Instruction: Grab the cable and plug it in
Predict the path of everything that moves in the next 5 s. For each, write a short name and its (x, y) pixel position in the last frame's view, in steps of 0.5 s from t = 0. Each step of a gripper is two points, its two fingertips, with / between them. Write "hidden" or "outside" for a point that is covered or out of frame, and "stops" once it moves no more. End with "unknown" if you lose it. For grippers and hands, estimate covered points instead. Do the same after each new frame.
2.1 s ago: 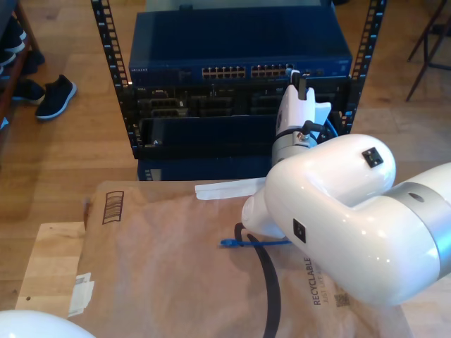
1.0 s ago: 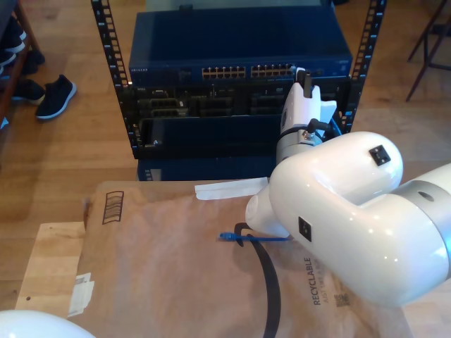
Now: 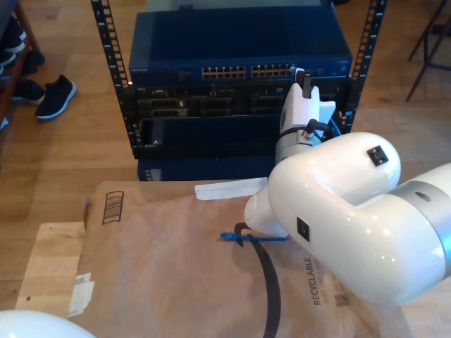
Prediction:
robot's right gripper: (300, 76)/(299, 80) (300, 76)/(299, 80) (300, 75)/(299, 79) (298, 72)/(297, 76) (289, 75)/(288, 79) (291, 78)/(290, 82) (293, 75)/(291, 79) (292, 75)/(291, 79) (296, 76)/(295, 80) (296, 73)/(294, 77) (294, 72)/(292, 76)

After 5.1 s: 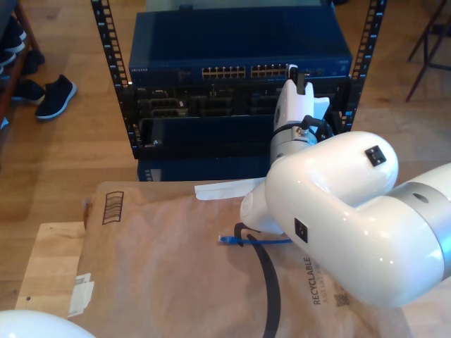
robot's right gripper: (292, 72)/(291, 76) (290, 77)/(289, 81) (289, 70)/(287, 74) (294, 68)/(291, 76) (300, 77)/(297, 87) (299, 74)/(297, 81) (297, 72)/(296, 75) (293, 70)/(292, 73) (286, 72)/(284, 92) (272, 77)/(286, 102) (310, 96)/(329, 119)

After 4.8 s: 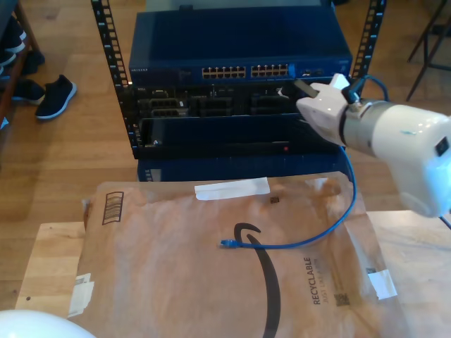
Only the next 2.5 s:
robot's right gripper: (291, 94)/(310, 115) (355, 83)/(373, 109) outside outside outside outside

